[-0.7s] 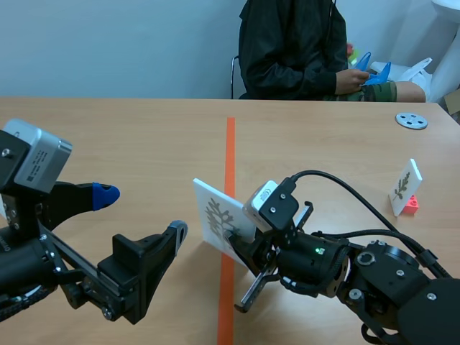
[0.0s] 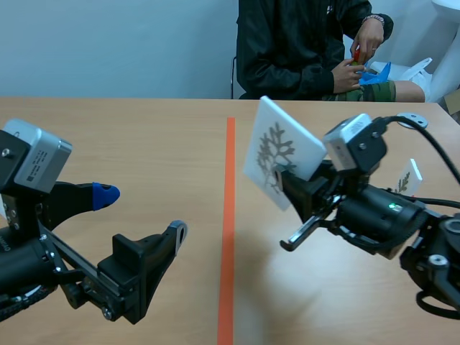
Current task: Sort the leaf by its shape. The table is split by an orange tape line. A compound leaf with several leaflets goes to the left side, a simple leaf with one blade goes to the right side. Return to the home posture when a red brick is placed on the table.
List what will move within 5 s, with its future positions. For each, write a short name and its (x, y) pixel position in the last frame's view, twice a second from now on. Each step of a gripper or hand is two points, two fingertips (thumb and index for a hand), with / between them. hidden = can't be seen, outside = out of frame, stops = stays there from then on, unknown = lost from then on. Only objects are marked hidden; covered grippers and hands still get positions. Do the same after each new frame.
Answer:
white card with branching leaf print: (285, 153) (334, 165) (383, 177) (402, 185) (402, 189) (402, 190) (397, 192) stops
red and green brick stack: (356, 59) (357, 61) (357, 63) (366, 58) (379, 50) (372, 65) (369, 66) (356, 65) (301, 90) (229, 208) (223, 240)
hand on the left: (356, 60)/(365, 68) (357, 63)/(366, 70) (358, 66)/(367, 73) (361, 65)/(370, 70) (365, 61)/(374, 63) (364, 59)/(374, 57) (362, 62)/(373, 62) (348, 64)/(360, 69) (293, 83)/(301, 101) (212, 180)/(201, 219) (205, 212)/(191, 245)
hand on the right: (353, 55)/(360, 63) (352, 58)/(360, 65) (352, 61)/(360, 68) (361, 55)/(370, 62) (377, 42)/(386, 50) (367, 56)/(381, 66) (362, 57)/(379, 68) (361, 59)/(380, 74) (375, 83)/(395, 96) (379, 93)/(395, 93) (377, 94)/(394, 96)
robot's left gripper: (121, 198)/(181, 224) (121, 198)/(181, 224) (121, 197)/(181, 223) (121, 197)/(181, 223) (121, 197)/(181, 223) (118, 210)/(176, 235) stops
robot's right gripper: (278, 169)/(281, 167) (406, 165)/(409, 164) (400, 193)/(403, 193) (392, 199)/(395, 199) (396, 198)/(399, 198) (394, 198)/(401, 199) (378, 189)/(417, 193) (385, 122)/(434, 117) (350, 138)/(399, 124) (271, 210)/(315, 174) (268, 196)/(326, 160)

